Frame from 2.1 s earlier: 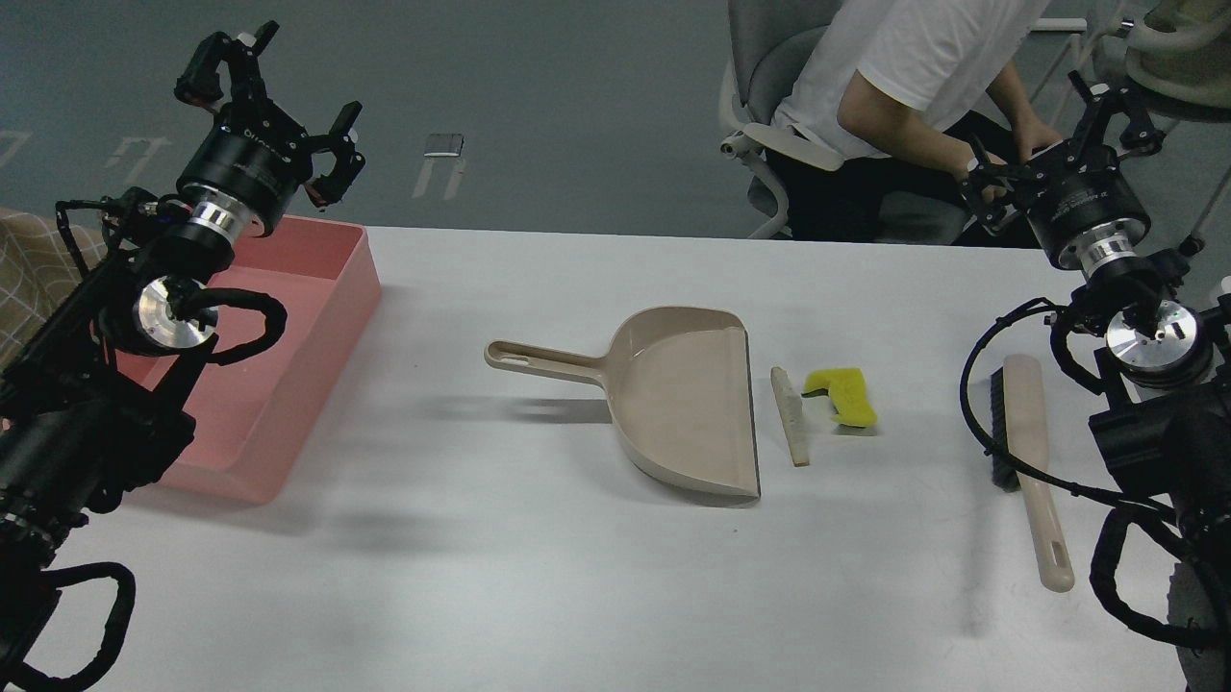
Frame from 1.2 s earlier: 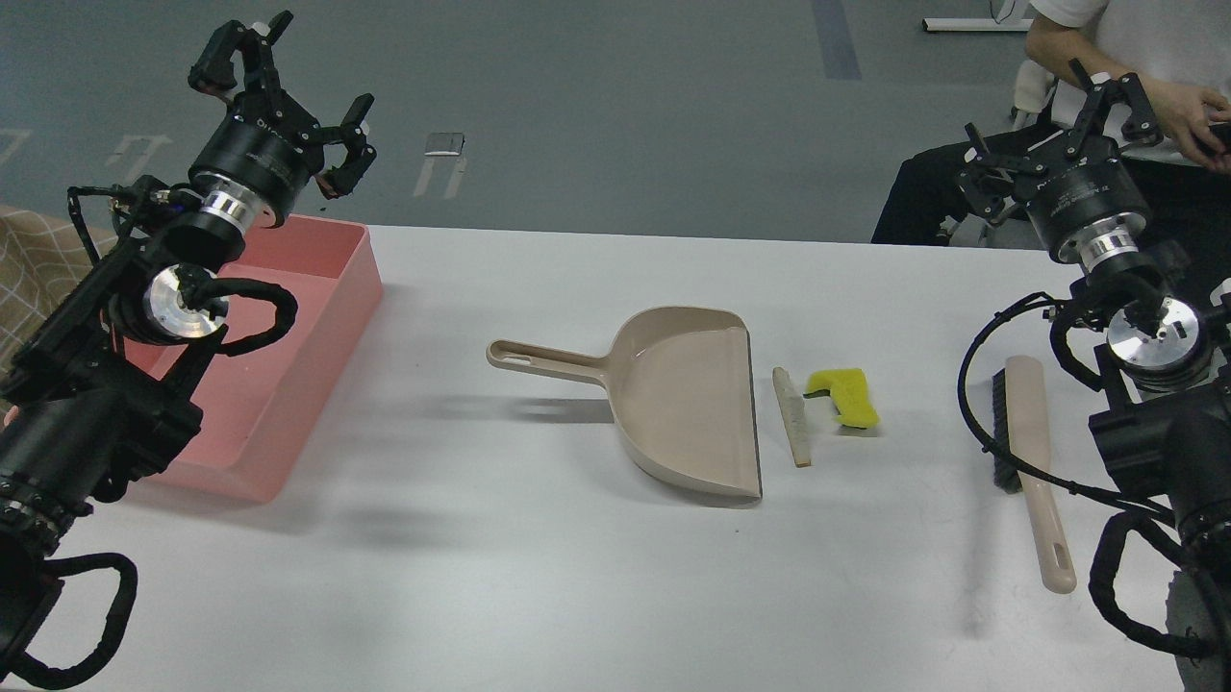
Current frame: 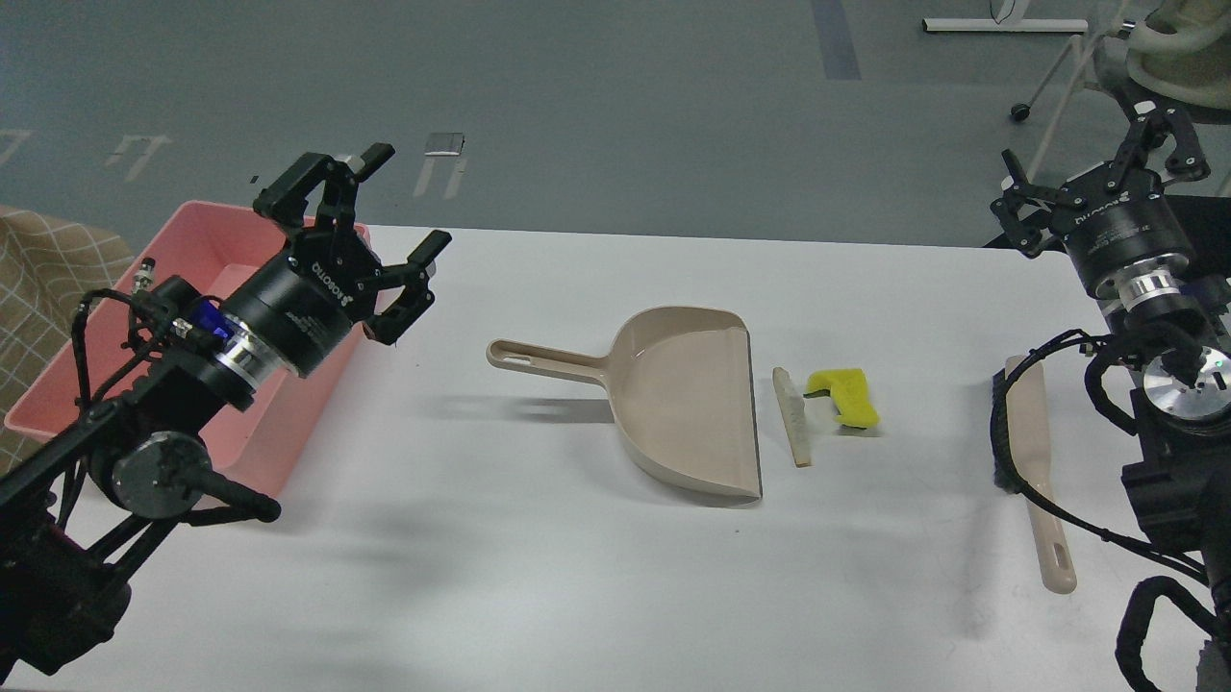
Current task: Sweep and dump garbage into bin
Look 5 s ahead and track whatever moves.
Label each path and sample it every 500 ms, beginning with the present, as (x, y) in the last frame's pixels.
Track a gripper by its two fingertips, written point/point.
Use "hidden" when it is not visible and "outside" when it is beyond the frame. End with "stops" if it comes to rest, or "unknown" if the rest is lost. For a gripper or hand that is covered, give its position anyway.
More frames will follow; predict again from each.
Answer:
beige dustpan: (667, 394) (667, 394) (667, 394) (668, 394) (671, 390) (678, 384) (686, 374) (665, 370) stops
robot's left gripper: (386, 147)/(441, 226) (507, 314)/(523, 378) (538, 346)/(541, 403) (529, 327)/(532, 371) (533, 324)/(536, 355) (534, 328)/(534, 340) (535, 321)/(534, 329) (517, 317)/(517, 324) stops
robot's right gripper: (1120, 88)/(1016, 146) (1148, 102)/(1041, 156) (1190, 127)/(1081, 181) (1197, 133)/(1087, 186) (1192, 152)/(1084, 204) (1192, 154)/(1084, 206) (1213, 147)/(1102, 204) (1208, 171)/(1205, 244) (1024, 382)/(1081, 409) (1013, 458)/(1058, 475) (1033, 466)/(1043, 469)

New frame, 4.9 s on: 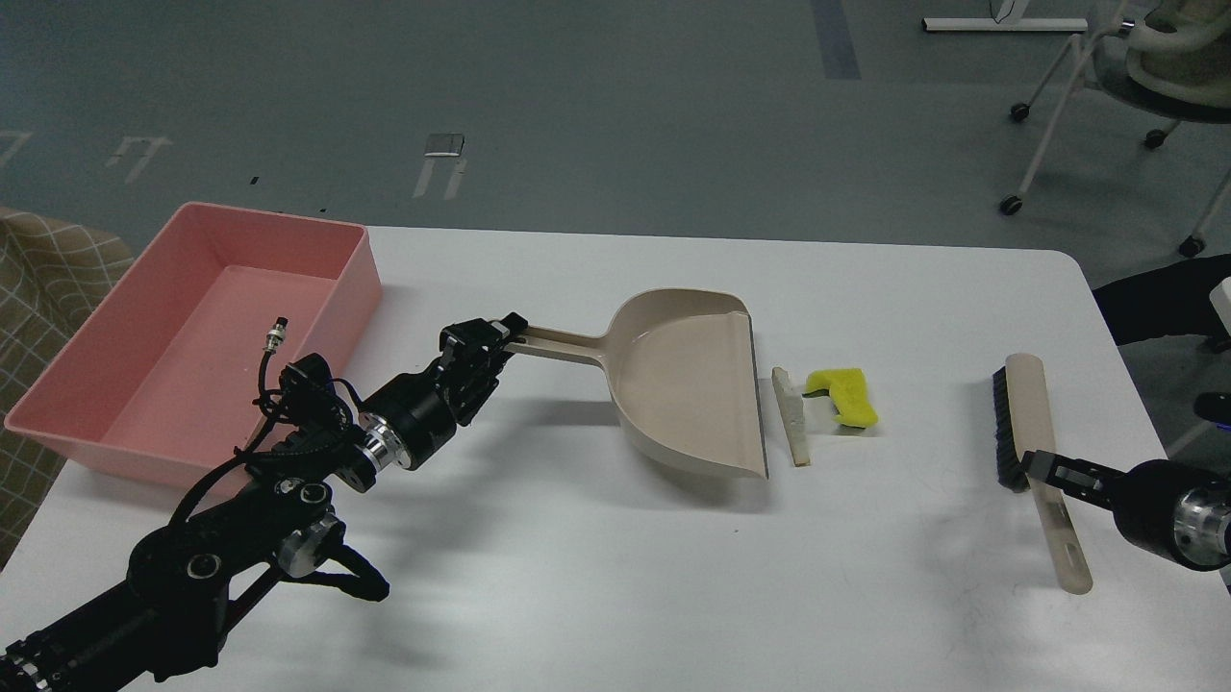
beige dustpan: (671, 377) (669, 373) (664, 388) (665, 395) (665, 396) (646, 354) (608, 275) (570, 195) (290, 192) (149, 202) (117, 218)
beige hand brush: (1035, 457) (1033, 452) (989, 444) (879, 431) (756, 406) (768, 390) (868, 390) (968, 390) (971, 394) (971, 388) (974, 382)
yellow and green sponge: (842, 396) (842, 396) (842, 396) (800, 391) hidden (667, 323) (637, 242) (606, 161) (298, 165) (142, 182) (157, 223)
triangular bread slice: (791, 415) (791, 415) (791, 415) (778, 420) hidden (685, 362) (651, 283) (618, 203) (340, 192) (193, 213) (192, 267)
robot's left gripper: (520, 326)/(519, 332) (517, 324)/(516, 330) (513, 339)/(513, 345) (517, 345)/(516, 352) (517, 346)/(516, 353) (515, 345)/(514, 351) (483, 287)/(485, 294) (381, 206)/(386, 214) (70, 241)/(78, 249) outside outside
robot's right gripper: (1025, 465)/(1045, 472) (1036, 462)/(1037, 462) (989, 453)/(990, 454) (887, 440)/(889, 441) (746, 424)/(748, 424) (752, 342)/(755, 343) (889, 357)/(892, 358) (976, 392)/(980, 395) (978, 396)/(981, 399) (979, 390)/(983, 393) (988, 380)/(992, 383)

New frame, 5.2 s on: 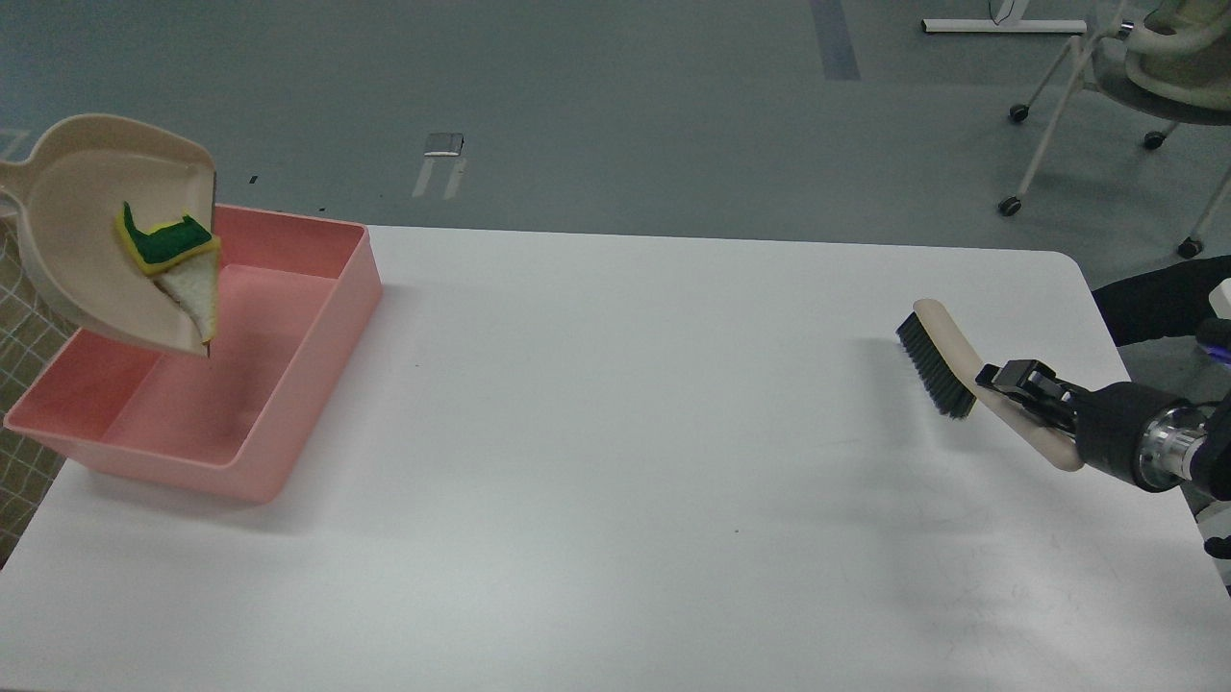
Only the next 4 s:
beige dustpan: (104, 225) (197, 150) (407, 191) (606, 285) (671, 366) stops
beige hand brush: (975, 379) (980, 380) (1007, 373) (1036, 363) (1055, 370) (1060, 396) (1043, 412) (1032, 428) (1038, 437)
yellow and green sponge: (165, 240) (298, 336) (298, 344) (298, 344) (298, 344) (298, 344) (298, 344) hidden (298, 344)
triangular bread slice: (192, 290) (297, 329) (300, 321) (300, 321) (300, 321) (300, 321) (300, 321) hidden (300, 321)
robot's left gripper: outside outside (204, 118)/(206, 128) (499, 231)/(497, 240) (540, 306)/(538, 314) (533, 287)/(518, 338) (506, 275)/(490, 329) (493, 255)/(477, 309) (414, 154)/(416, 222)
robot's right gripper: (986, 379)/(989, 382) (988, 377)/(992, 380) (1014, 371)/(1018, 374) (1039, 364)/(1043, 368) (1064, 366)/(1068, 369) (1064, 399)/(1069, 402) (1047, 405)/(1062, 413) (1045, 415)/(1072, 428) (1109, 264)/(1164, 316)

